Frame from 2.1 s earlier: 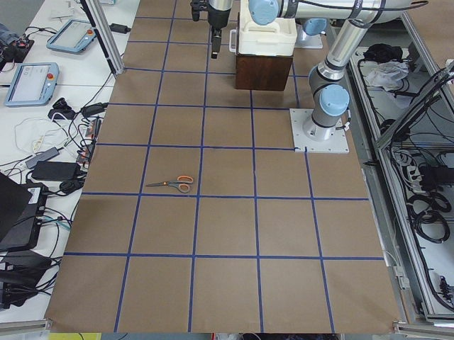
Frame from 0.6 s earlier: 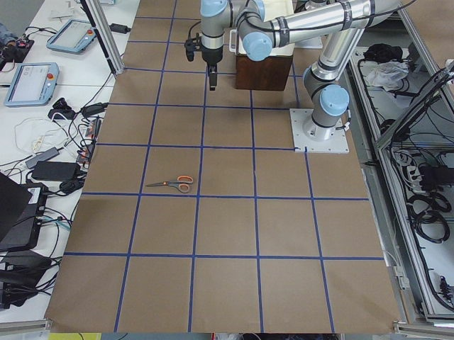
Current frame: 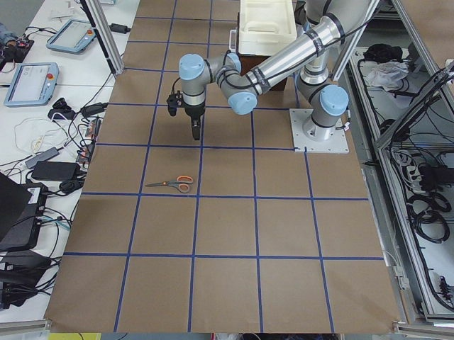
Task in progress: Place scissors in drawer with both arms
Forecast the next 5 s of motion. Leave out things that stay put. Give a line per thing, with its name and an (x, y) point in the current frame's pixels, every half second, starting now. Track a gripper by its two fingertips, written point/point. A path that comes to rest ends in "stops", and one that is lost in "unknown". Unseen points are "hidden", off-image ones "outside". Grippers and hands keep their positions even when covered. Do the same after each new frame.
orange-handled scissors: (175, 184) (175, 184) (175, 184) (175, 184) (175, 184) (175, 184) (175, 184) (175, 184) (176, 175) (179, 156) (182, 138)
robot's left gripper: (198, 138)/(198, 122) (175, 165)/(178, 148) (165, 189)/(167, 171) (166, 191)/(166, 174) (170, 188)/(170, 172) (173, 192)/(173, 178) (172, 190)/(172, 176) (171, 189)/(172, 177) (172, 187)/(172, 181) (169, 180)/(169, 174) (173, 152)/(174, 146)
robot's right gripper: outside (209, 17)/(224, 10) (209, 30)/(225, 24) (211, 39)/(227, 33) (214, 43)/(230, 37) (216, 45)/(232, 39) (219, 47)/(234, 41) (219, 49)/(234, 42) stops

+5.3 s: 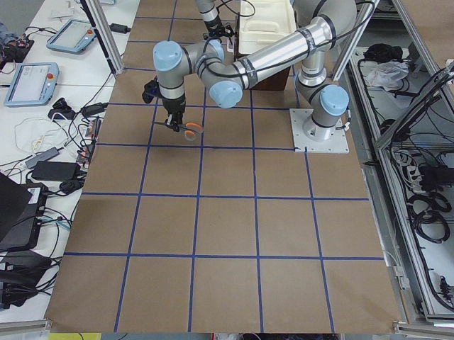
orange-handled scissors: (183, 128) (185, 102) (188, 76) (191, 59) (196, 52) (197, 51) (198, 50) (200, 48) (204, 43) (208, 39) (212, 37)
wooden drawer with white handle: (253, 47) (248, 47) (242, 47) (237, 47) (230, 47) (226, 47) (223, 47) stops
robot's left gripper: (177, 132)/(179, 126) (176, 102)/(183, 100) (181, 71)/(189, 71) (194, 53)/(201, 54) (196, 49)/(203, 50) (197, 49)/(204, 50) (197, 48)/(204, 49) (198, 48)/(205, 49) (201, 43)/(208, 43) (209, 38)/(215, 38) (214, 34)/(220, 34)
robot's right gripper: (216, 51)/(231, 45) (211, 51)/(226, 45) (205, 51)/(220, 46) (198, 51)/(213, 46) (193, 48)/(208, 44) (189, 48)/(204, 44) (185, 48)/(200, 44) (183, 48)/(199, 44) (182, 43)/(198, 39) (185, 25)/(200, 19) (187, 2)/outside

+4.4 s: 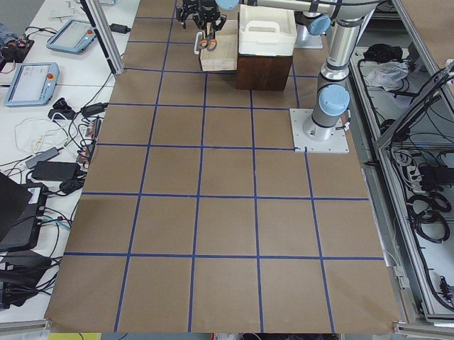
orange-handled scissors: (208, 40) (211, 38) (215, 37) (218, 40) (222, 42) (224, 44) (224, 47) stops
robot's left gripper: (208, 38)/(214, 38) (214, 35)/(220, 35) (214, 36)/(219, 36) (217, 39)/(223, 39) (221, 41)/(226, 41) (224, 41)/(230, 40) (219, 37)/(234, 37) (211, 33)/(228, 32) (195, 37)/(213, 35) (190, 37)/(204, 29) (201, 41)/(205, 29)
robot's right gripper: (186, 28)/(201, 23) (187, 5)/outside outside outside outside outside outside stops

